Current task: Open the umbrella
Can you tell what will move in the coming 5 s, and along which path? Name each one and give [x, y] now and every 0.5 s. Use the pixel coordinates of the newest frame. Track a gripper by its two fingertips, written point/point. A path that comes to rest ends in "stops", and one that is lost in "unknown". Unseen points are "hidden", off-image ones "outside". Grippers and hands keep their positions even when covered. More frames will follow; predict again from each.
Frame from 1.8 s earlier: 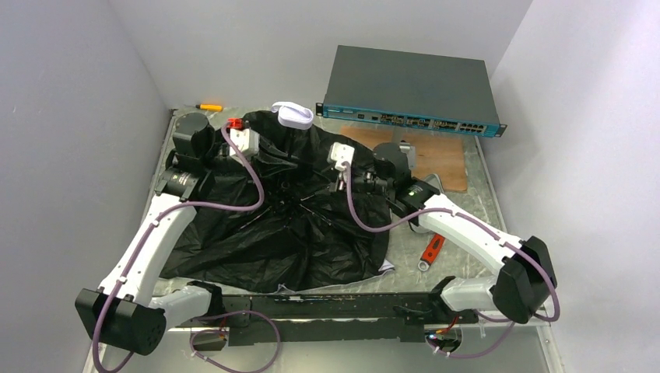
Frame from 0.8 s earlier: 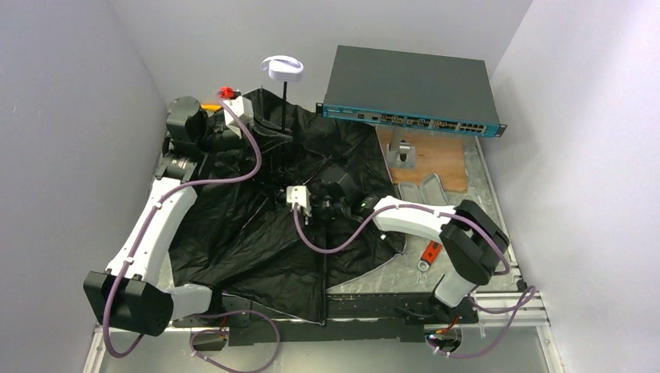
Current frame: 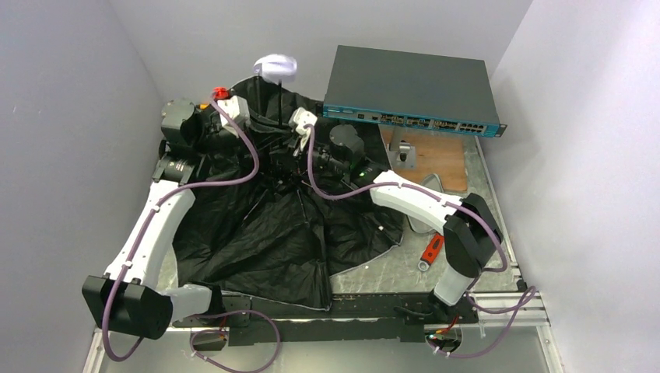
black and pale lilac umbrella: [278, 197] [278, 202] [278, 202] [277, 202] [275, 197] [272, 193] [265, 188] [263, 187] [258, 181] [248, 178] [234, 174]
robot's left gripper: [289, 131]/[289, 131] [243, 121]/[251, 129] [251, 153]/[254, 154] [234, 131]/[242, 136] [245, 163]/[249, 163] [214, 134]/[229, 143] [269, 147]/[276, 164] [277, 149]/[279, 153] [277, 148]/[280, 153] [272, 146]/[276, 153] [264, 135]/[271, 145]
robot's right gripper: [271, 152]/[273, 149] [274, 151]/[275, 149] [274, 151]/[275, 149] [273, 152]/[274, 150] [271, 146]/[272, 144] [270, 145]/[271, 144] [268, 139]/[269, 138] [267, 138]/[269, 136] [273, 134]/[275, 133] [273, 131]/[275, 129] [267, 123]/[268, 122]

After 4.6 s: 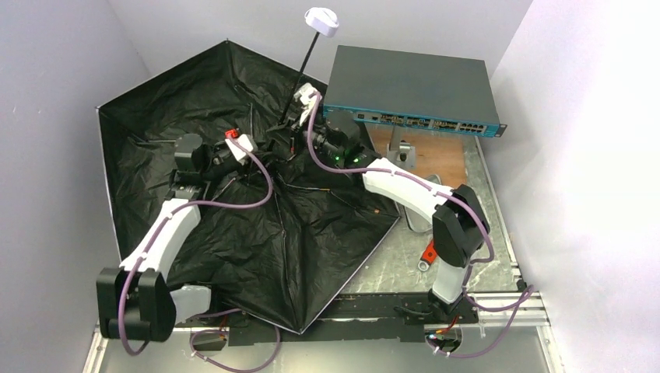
black and pale lilac umbrella: [244, 177] [230, 172] [227, 177] [225, 171] [191, 150] [168, 129] [160, 116] [168, 123] [176, 134] [182, 134] [187, 136]
robot's left gripper: [265, 143]/[270, 152] [266, 136]/[273, 146] [273, 138]/[277, 143] [269, 144]/[273, 150] [234, 117]/[239, 123] [213, 104]/[217, 111] [217, 108]/[218, 114] [222, 129]/[222, 135] [221, 134]/[221, 140] [222, 124]/[221, 129] [230, 131]/[230, 141]
robot's right gripper: [268, 130]/[269, 129] [266, 126]/[267, 124] [263, 130]/[264, 129] [265, 130]/[266, 128] [279, 134]/[288, 116] [313, 162]/[327, 145] [343, 133]/[364, 115] [286, 172]/[296, 154] [272, 202]/[280, 189] [283, 201]/[284, 200] [281, 198]/[282, 198]

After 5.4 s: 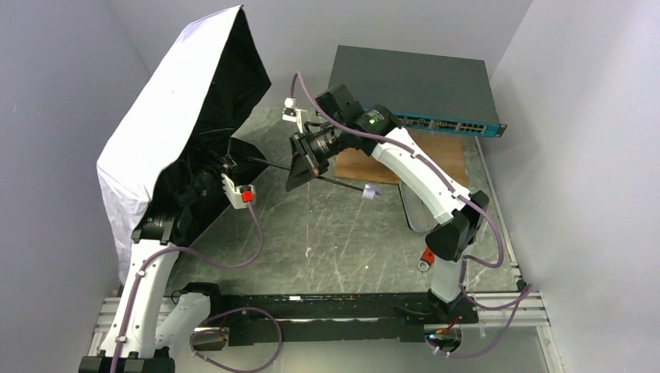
black and pale lilac umbrella: [189, 139] [193, 132] [207, 121] [229, 110] [235, 99] [236, 87] [234, 83] [227, 88] [202, 111] [190, 122] [196, 128]
robot's left gripper: [230, 137]/[230, 145] [220, 138]/[221, 144] [218, 120]/[219, 125] [217, 84]/[218, 89] [215, 70]/[216, 76] [206, 58]/[207, 64] [209, 52]/[209, 57] [199, 55]/[199, 60] [181, 81]/[184, 95] [203, 111]/[204, 128] [220, 115]/[220, 119]
robot's right gripper: [286, 189]/[287, 188] [286, 185]/[287, 185] [292, 182]/[293, 181] [300, 167]/[301, 166] [301, 160]/[302, 158] [302, 156]/[303, 155] [309, 157]/[310, 156] [307, 159]/[308, 157] [298, 174]/[299, 173] [295, 186]/[296, 186] [302, 197]/[304, 196]

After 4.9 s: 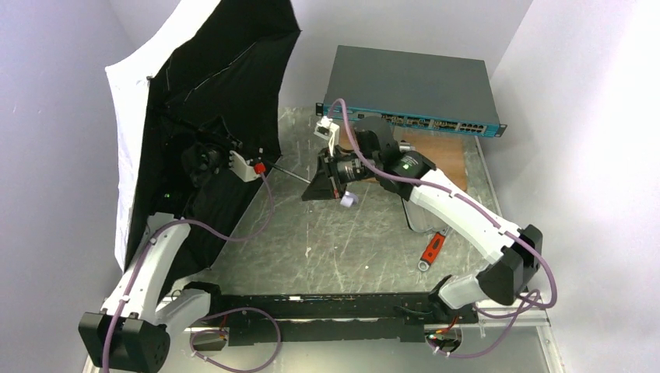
black and pale lilac umbrella: [196, 129] [196, 119] [184, 116] [183, 118] [190, 120] [187, 108] [190, 79] [206, 71] [217, 75] [224, 105] [241, 133]
robot's left gripper: [219, 117]/[219, 121] [218, 101]/[218, 104] [187, 96]/[187, 99] [196, 106]/[196, 108] [214, 114]/[214, 116] [216, 106]/[212, 123] [213, 125]/[225, 155] [192, 131]/[226, 159] [178, 160]/[223, 189] [165, 193]/[234, 221] [97, 94]/[162, 104]
robot's right gripper: [302, 197]/[303, 196] [299, 194]/[308, 177] [324, 158]/[336, 140] [326, 170]/[338, 153] [271, 209]/[279, 192] [264, 203]/[265, 203] [254, 156]/[254, 156] [252, 145]/[253, 145] [249, 160]/[250, 159] [240, 174]/[244, 172] [262, 201]/[280, 186]

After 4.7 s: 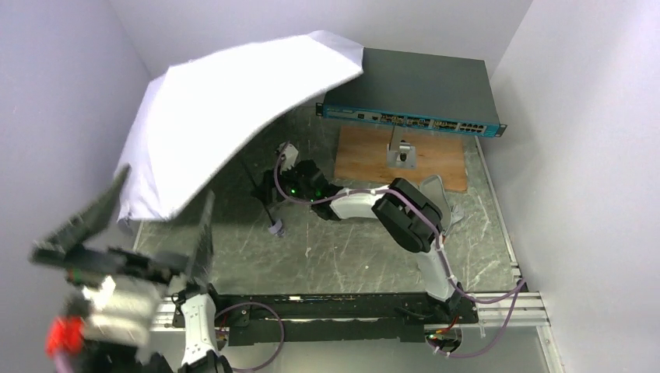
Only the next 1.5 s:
black and pale lilac umbrella: [232, 127] [250, 139] stops
robot's left gripper: [130, 159]/[208, 184] [99, 83]/[156, 88] [128, 100]/[169, 102] [117, 144]/[161, 143]
robot's right gripper: [251, 191]/[266, 182] [277, 198]/[294, 177] [349, 165]/[374, 147] [400, 150]/[433, 138]

